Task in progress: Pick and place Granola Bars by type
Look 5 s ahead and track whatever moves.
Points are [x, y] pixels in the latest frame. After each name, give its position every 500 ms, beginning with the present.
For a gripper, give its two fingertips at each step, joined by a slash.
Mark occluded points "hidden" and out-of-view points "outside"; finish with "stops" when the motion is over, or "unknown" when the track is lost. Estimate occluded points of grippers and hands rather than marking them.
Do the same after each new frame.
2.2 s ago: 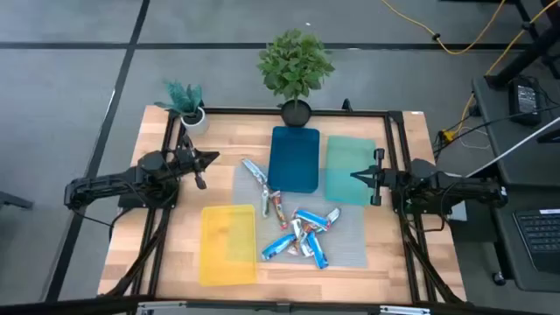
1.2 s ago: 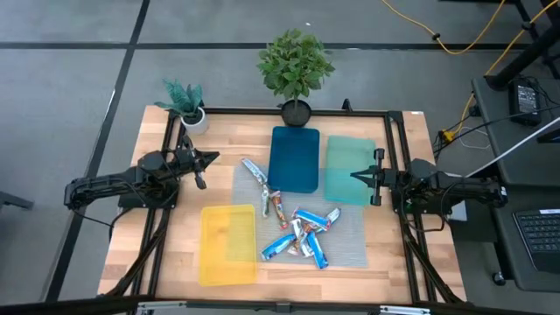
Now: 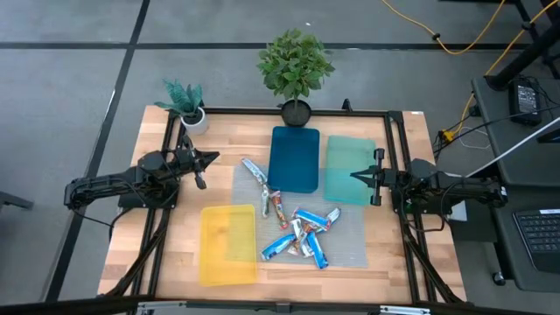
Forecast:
silver granola bar: [255, 171] [255, 171] [255, 171] [255, 171] [255, 171] [255, 171] [255, 171] [255, 171] [253, 171] [250, 163] [240, 138]
robot's left gripper: [220, 154]/[220, 154] [220, 154]/[220, 154] [215, 148]/[215, 148] [214, 139]/[214, 140] [244, 132]/[244, 133] [246, 150]/[246, 159] [249, 161]/[244, 173] [254, 161]/[249, 173] [252, 165]/[250, 171] [239, 162]/[238, 163] [244, 132]/[244, 132]
robot's right gripper: [351, 175]/[351, 174] [351, 175]/[351, 174] [351, 174]/[351, 174] [354, 172]/[354, 172] [369, 163]/[369, 162] stops

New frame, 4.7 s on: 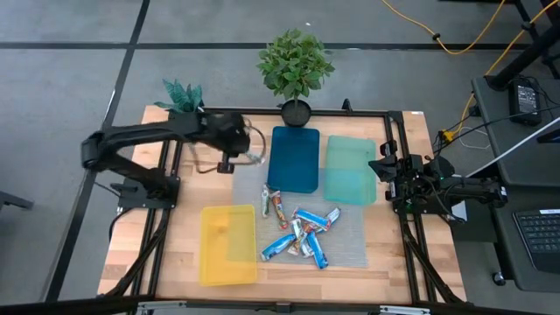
silver granola bar: [248, 152] [235, 128] [241, 172] [238, 208] [234, 237] stops
robot's left gripper: [245, 151]/[245, 152] [235, 129]/[235, 129] [242, 177]/[242, 177] [235, 234]/[235, 234] [225, 238]/[225, 238] [224, 243]/[224, 244] [229, 235]/[230, 237] [230, 231]/[232, 238] [235, 216]/[238, 226] [240, 186]/[246, 194] [234, 177]/[240, 186]
robot's right gripper: [369, 163]/[369, 162] [369, 161]/[369, 161] [370, 161]/[370, 161] [372, 160]/[372, 160] [377, 158]/[377, 158] [377, 158]/[377, 158] [377, 158]/[377, 158] [377, 161]/[377, 159] [366, 184]/[362, 174] [343, 206]/[335, 191] [326, 231]/[320, 215]

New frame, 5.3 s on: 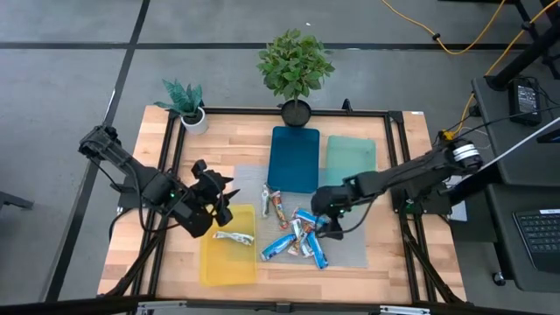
blue granola bar: [311, 219] [312, 218] [308, 217] [305, 216] [299, 196] [313, 170] [350, 140] [362, 137] [352, 158] [349, 168] [351, 174]
robot's right gripper: [318, 233]/[317, 217] [316, 230]/[318, 215] [315, 221]/[316, 214] [311, 218]/[311, 217] [301, 199]/[301, 199] [325, 172]/[325, 172] [356, 145]/[356, 145] [382, 138]/[383, 138] [358, 167]/[359, 166] [355, 171]/[355, 170] [358, 179]/[359, 178]

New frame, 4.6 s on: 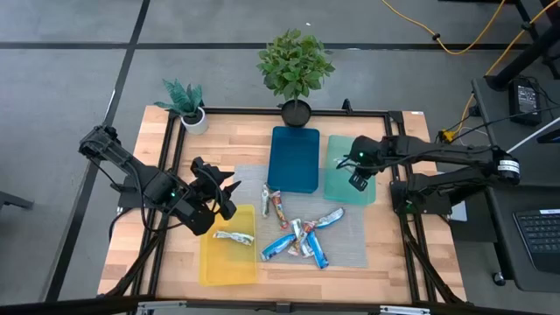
blue granola bar: [349, 170] [351, 175] [347, 180] stops
blue and silver granola bar: [327, 220] [327, 220] [327, 220] [327, 220] [327, 220] [327, 220] [327, 220] [327, 220] [326, 220] [321, 217] [327, 192]
robot's right gripper: [355, 173]/[355, 172] [357, 179]/[358, 179] [354, 179]/[355, 178] [348, 183]/[352, 178] [338, 190]/[337, 183] [339, 221]/[335, 213] [335, 230]/[328, 214] [334, 226]/[329, 212] [329, 219]/[327, 215] [318, 217]/[318, 215] [326, 196]/[326, 194]

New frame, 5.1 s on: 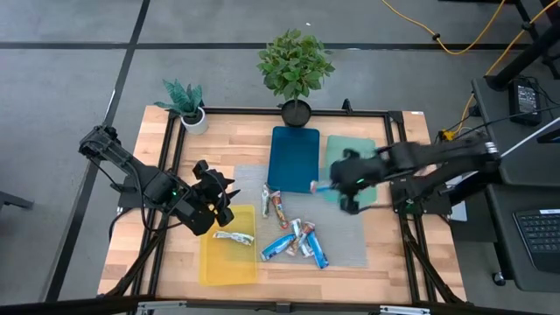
blue and silver granola bar: [329, 186] [356, 155] [370, 131] [364, 136] [353, 151] [351, 159] [353, 166] [354, 171] stops
robot's right gripper: [331, 188]/[331, 185] [354, 158]/[355, 157] [377, 127]/[378, 125] [364, 138]/[365, 136] [348, 152]/[349, 150] [352, 162]/[354, 161] [352, 166]/[353, 165] [349, 166]/[354, 162] [332, 180]/[332, 173] [332, 209]/[328, 202] [317, 236]/[311, 226]

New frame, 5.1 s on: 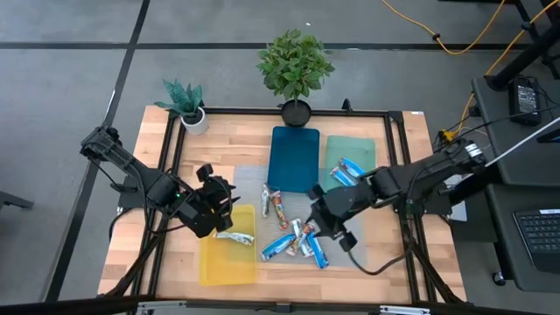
orange granola bar: [300, 239] [300, 239] [300, 239] [300, 239] [300, 238] [301, 235] [302, 230] [303, 226] [304, 230] stops
robot's right gripper: [313, 237]/[306, 226] [310, 238]/[300, 224] [304, 240]/[295, 227] [303, 243]/[297, 233] [306, 243]/[300, 235] [303, 238]/[302, 237] [306, 223]/[306, 223] [299, 217]/[298, 216] [308, 235]/[303, 220] [310, 240]/[305, 224] [310, 239]/[306, 227]

